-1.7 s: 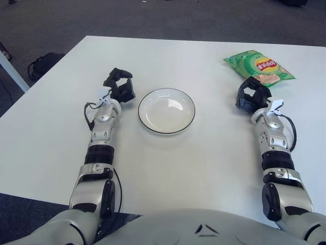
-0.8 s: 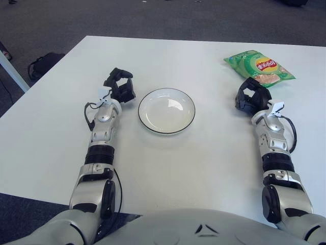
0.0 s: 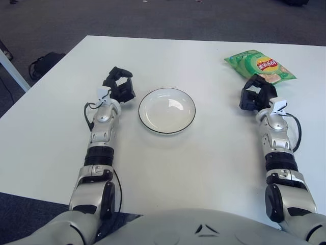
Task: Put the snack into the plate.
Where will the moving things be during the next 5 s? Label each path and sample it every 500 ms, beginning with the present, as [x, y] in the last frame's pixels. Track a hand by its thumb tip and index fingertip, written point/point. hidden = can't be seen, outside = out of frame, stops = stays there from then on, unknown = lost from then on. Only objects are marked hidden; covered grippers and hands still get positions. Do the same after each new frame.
left robot hand: [129, 78]/[132, 76] [130, 80]/[133, 78] [132, 82]/[135, 80] [132, 84]/[135, 81] [132, 84]/[135, 82] stops
right robot hand: [242, 90]/[244, 87] [246, 79]/[249, 77] [250, 69]/[253, 67] [249, 62]/[253, 60] [246, 64]/[252, 58] [244, 67]/[253, 56] [249, 64]/[257, 48] [251, 65]/[260, 50] [254, 67]/[263, 52] [253, 70]/[260, 60] [252, 77]/[255, 69]

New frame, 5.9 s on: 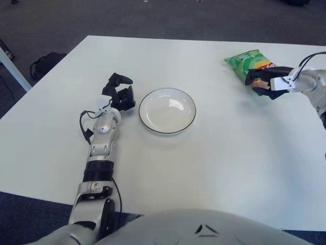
green bag of chips: [256, 71] [256, 71] [256, 71] [256, 71] [256, 71] [256, 71] [256, 72] [254, 72] [249, 74] [241, 83] [237, 90]
right robot hand: [252, 89]/[246, 85] [255, 89]/[248, 85] [258, 81]/[253, 75] [257, 73]/[258, 64] [255, 74]/[258, 56] [255, 73]/[259, 55] [251, 79]/[255, 62] [248, 83]/[250, 67] [249, 86]/[245, 70] [250, 95]/[236, 79] [250, 101]/[231, 84]

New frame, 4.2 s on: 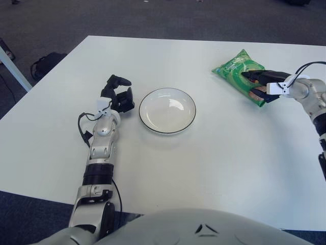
green bag of chips: [246, 78] [238, 87] [237, 91] [237, 91] [237, 91] [237, 91] [236, 90] [236, 89] [237, 87] [239, 86] [240, 85]
right robot hand: [250, 90]/[241, 73] [249, 98]/[232, 82] [251, 102]/[231, 84] [250, 94]/[239, 72] [243, 91]/[237, 67] [233, 89]/[233, 66] [226, 89]/[228, 68] [221, 90]/[224, 71] [222, 89]/[226, 71] [223, 89]/[228, 71] [225, 90]/[229, 71]

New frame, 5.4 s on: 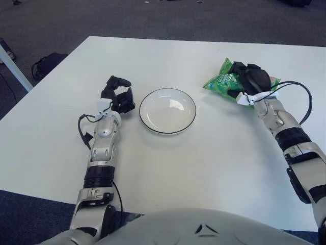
green bag of chips: [240, 84] [242, 84] [233, 80] [217, 74] [201, 68] [181, 66] [171, 82] [167, 99] [166, 101] stops
left robot hand: [130, 87]/[131, 85] [130, 87]/[131, 85] [130, 87]/[131, 84] [129, 87]/[130, 84] [128, 87]/[130, 84] [126, 86]/[128, 83] [125, 86]/[126, 83] stops
right robot hand: [228, 92]/[229, 72] [230, 92]/[231, 72] [222, 87]/[223, 67] [207, 81]/[207, 61] [193, 75]/[191, 54] [175, 76]/[170, 56] [165, 91]/[156, 75] [164, 104]/[150, 91] [163, 113]/[144, 95] [166, 116]/[135, 81] [165, 113]/[134, 72]

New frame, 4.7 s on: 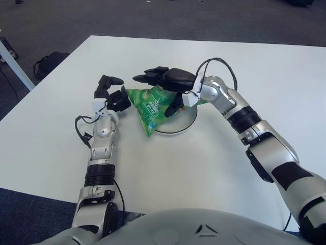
left robot hand: [123, 85]/[124, 82] [125, 85]/[126, 82] [125, 85]/[126, 82] [123, 85]/[124, 82] [123, 85]/[124, 82] [122, 85]/[124, 82] [123, 85]/[125, 82] [124, 85]/[126, 82] [125, 84]/[127, 82] [124, 77]/[125, 73] [123, 72]/[125, 69]
right robot hand: [165, 116]/[133, 78] [165, 111]/[135, 68] [179, 96]/[152, 53] [196, 87]/[181, 45] [203, 82]/[201, 46] [211, 80]/[221, 51] [226, 74]/[231, 63] [229, 82]/[237, 84] [228, 86]/[239, 89] [226, 87]/[236, 90] [224, 90]/[232, 91]

